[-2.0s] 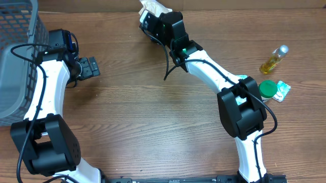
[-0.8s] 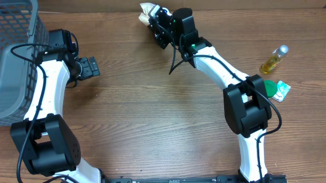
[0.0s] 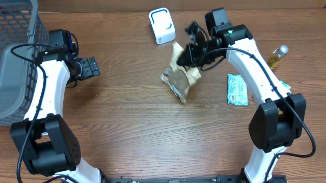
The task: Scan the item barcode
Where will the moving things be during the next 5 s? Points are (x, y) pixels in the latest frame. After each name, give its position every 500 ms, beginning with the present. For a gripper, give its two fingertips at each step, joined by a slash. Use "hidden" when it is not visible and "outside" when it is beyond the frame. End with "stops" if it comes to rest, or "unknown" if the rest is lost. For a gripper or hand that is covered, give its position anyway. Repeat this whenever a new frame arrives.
beige and brown snack pouch: (181, 74) (196, 91) (196, 92) (196, 93) (215, 91) (217, 87) stops
robot's right gripper: (180, 65)/(180, 65) (190, 71)/(212, 68) (186, 69)/(208, 72) (162, 88)/(178, 90) (182, 102)/(200, 103) (187, 106)/(208, 105) (184, 106)/(207, 104) (182, 95)/(206, 94) (178, 86)/(201, 85) (175, 80)/(198, 79) (174, 79)/(197, 78)

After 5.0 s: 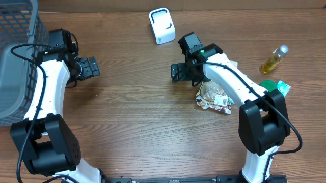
robot's right gripper: (174, 78)/(197, 77) (161, 58)/(185, 56) (165, 46)/(191, 44) (194, 49)/(224, 46) (233, 99)/(262, 97) (233, 119)/(259, 117) (236, 105)/(262, 100) (233, 102)/(263, 94) (225, 106)/(252, 100) stops

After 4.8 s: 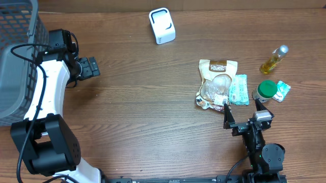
robot's left gripper: (72, 80)/(96, 71) (72, 80)/(96, 71) (71, 78)/(95, 70) (41, 65)/(73, 54) (48, 70)/(80, 60) (74, 96)/(103, 90) (82, 96)/(108, 91) (86, 95)/(112, 93) (89, 103)/(114, 102) (89, 109)/(115, 107) (86, 107)/(114, 107)

